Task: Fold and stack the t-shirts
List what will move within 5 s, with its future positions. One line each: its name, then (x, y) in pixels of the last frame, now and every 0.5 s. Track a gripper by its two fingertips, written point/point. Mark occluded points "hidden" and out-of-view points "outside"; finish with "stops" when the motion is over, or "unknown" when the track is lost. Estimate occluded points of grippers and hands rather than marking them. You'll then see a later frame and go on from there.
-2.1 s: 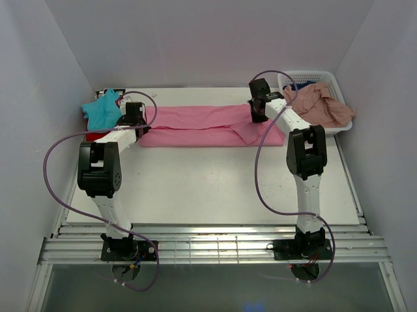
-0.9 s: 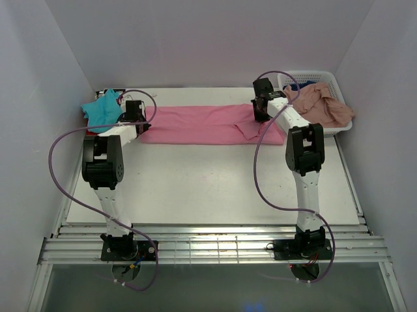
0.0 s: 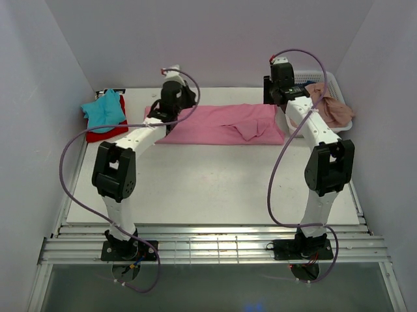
robot's left gripper: (193, 94)/(193, 94) (223, 136)/(223, 136) (223, 136)/(223, 136) (222, 138)/(222, 138) (221, 141)/(221, 141) (221, 141)/(221, 141) (220, 141)/(220, 141) (210, 120)/(210, 120) (160, 123)/(160, 123) (159, 130)/(159, 130) (162, 144)/(162, 144)
robot's right gripper: (268, 99)/(276, 99) (256, 138)/(262, 138) (253, 137)/(260, 137) (256, 132)/(256, 132) (257, 108)/(257, 108) (263, 108)/(264, 108) (269, 95)/(275, 95) (257, 127)/(257, 127) (257, 137)/(257, 137) (255, 135)/(255, 135) (255, 126)/(255, 126)

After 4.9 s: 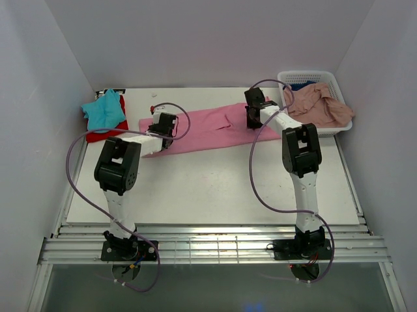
pink t-shirt: (210, 129) (210, 137) (211, 151) (210, 157) (209, 162) (209, 162) (209, 162) (207, 160) (208, 158) stops
robot's left gripper: (160, 140)/(160, 140) (173, 162)/(173, 162) (187, 189)/(187, 189) (211, 195)/(211, 195) (216, 110)/(216, 110) (221, 131)/(221, 131) (219, 128)/(219, 128) (212, 126)/(212, 126) (210, 125)/(210, 125) (209, 125)/(209, 125) (206, 111)/(209, 111)
robot's right gripper: (255, 128)/(255, 128) (254, 121)/(254, 121) (238, 117)/(238, 117) (231, 109)/(232, 109) (256, 79)/(256, 79) (230, 180)/(230, 180) (217, 194)/(217, 194) (215, 198)/(215, 198) (230, 197)/(230, 197) (239, 197)/(239, 197) (237, 187)/(243, 186)

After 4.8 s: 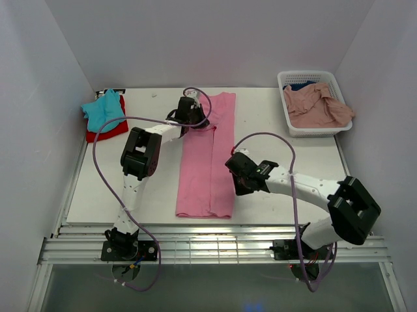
pink t-shirt: (208, 156) (208, 156) (208, 156) (208, 156) (208, 156) (208, 156) (208, 156) (208, 155) (208, 149) (208, 141) (208, 134)
robot's left gripper: (208, 122)/(208, 122) (190, 100)/(198, 99) (170, 174)/(178, 172) (169, 194)/(180, 191) (177, 208)/(187, 204) (179, 217)/(189, 213) (181, 213)/(184, 212) (182, 213)/(182, 213) (189, 184)/(189, 184) (193, 162)/(193, 162) (190, 141)/(190, 141)
robot's right gripper: (238, 192)/(240, 191) (232, 199)/(239, 198) (225, 207)/(232, 205) (226, 212)/(233, 211) (224, 212)/(231, 211) (227, 212)/(234, 211) (228, 212)/(230, 212) (230, 213)/(230, 213) (221, 195)/(221, 195) (225, 166)/(225, 166) (228, 144)/(228, 144)

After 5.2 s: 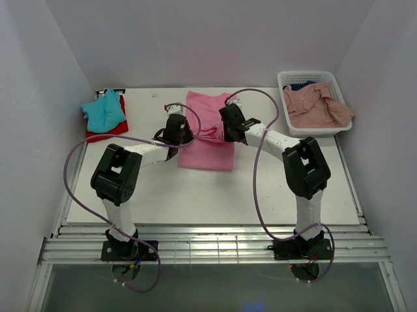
pink t-shirt: (208, 132) (208, 130) (208, 129) (208, 129) (208, 129) (210, 133) (213, 143) stops
robot's left gripper: (191, 133)/(191, 133) (188, 128)/(198, 127) (188, 87)/(195, 86) (208, 142)/(208, 142) (207, 153)/(207, 153) (212, 159)/(212, 159) (215, 170)/(215, 170) (198, 139)/(212, 138) (181, 179)/(197, 179) (180, 186)/(195, 185) (182, 181)/(196, 180)
robot's right gripper: (231, 137)/(231, 137) (229, 133)/(233, 133) (242, 103)/(248, 102) (222, 127)/(222, 127) (216, 136)/(216, 136) (214, 132)/(214, 132) (222, 126)/(222, 126) (227, 134)/(237, 132) (229, 169)/(239, 167) (233, 173)/(243, 171) (233, 177)/(243, 176)

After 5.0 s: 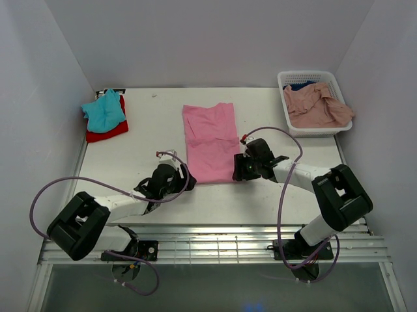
pink t-shirt: (213, 144) (213, 144) (212, 145) (211, 146) (210, 148) (209, 145) (208, 135) (207, 131) (208, 124) (209, 113) (206, 104)
robot's left gripper: (182, 182)/(196, 180) (187, 179)/(200, 178) (193, 180)/(195, 180) (195, 185)/(195, 185) (190, 178)/(190, 178) (190, 163)/(190, 163) (189, 141)/(189, 141) (186, 131)/(186, 131) (190, 115)/(190, 115) (189, 112)/(189, 112) (186, 99)/(186, 99)
robot's right gripper: (233, 177)/(243, 176) (231, 177)/(241, 175) (232, 176)/(240, 175) (233, 179)/(233, 179) (232, 182)/(232, 182) (225, 160)/(225, 160) (222, 134)/(222, 134) (222, 130)/(222, 130) (226, 112)/(226, 112) (226, 108)/(226, 108) (224, 97)/(224, 97)

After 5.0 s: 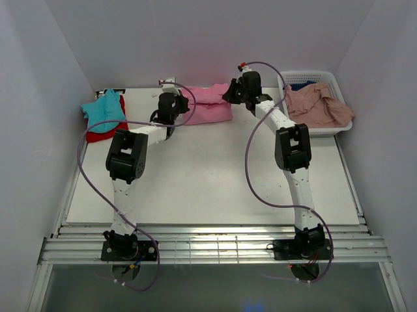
pink t-shirt: (207, 105) (205, 101) (205, 101) (205, 101) (205, 101) (201, 118) (205, 145) (207, 165) (205, 162) stops
robot's left gripper: (186, 99)/(186, 99) (184, 97)/(184, 97) (180, 85)/(195, 85) (189, 89)/(196, 89) (200, 104)/(200, 104) (198, 124)/(198, 124) (210, 157)/(210, 157) (200, 172)/(200, 172) (198, 168)/(198, 168) (177, 139)/(182, 139) (172, 167)/(186, 165)
robot's right gripper: (224, 97)/(224, 97) (220, 94)/(220, 94) (216, 92)/(228, 93) (220, 88)/(220, 88) (213, 129)/(213, 129) (215, 125)/(215, 125) (225, 140)/(225, 140) (222, 159)/(222, 159) (219, 158)/(219, 158) (222, 156)/(222, 156) (220, 154)/(220, 154)

